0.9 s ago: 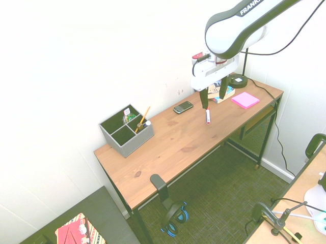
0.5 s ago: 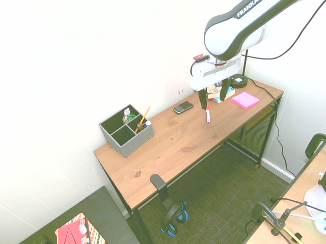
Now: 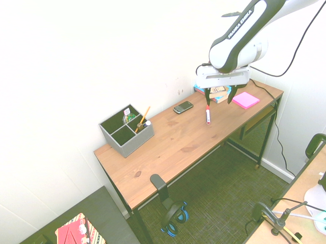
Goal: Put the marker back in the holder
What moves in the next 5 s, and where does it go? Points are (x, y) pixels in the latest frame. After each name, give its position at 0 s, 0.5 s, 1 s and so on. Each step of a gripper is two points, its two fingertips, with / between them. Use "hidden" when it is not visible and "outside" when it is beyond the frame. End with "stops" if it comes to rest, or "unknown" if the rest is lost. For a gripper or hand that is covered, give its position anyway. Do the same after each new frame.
red and white marker: (208, 115) (208, 115) (208, 115) (208, 115) (208, 115) (206, 115) (172, 110) (139, 114) (120, 130) (121, 143) (124, 143)
robot gripper: (208, 106)/(229, 104) (202, 116)/(222, 115) (201, 120)/(219, 120) (201, 121)/(218, 121) (204, 121)/(214, 121) (205, 121)/(209, 121) (170, 115)/(174, 115) (135, 119)/(139, 120) (114, 134)/(119, 136) (114, 144)/(120, 147) (116, 137)/(129, 142)

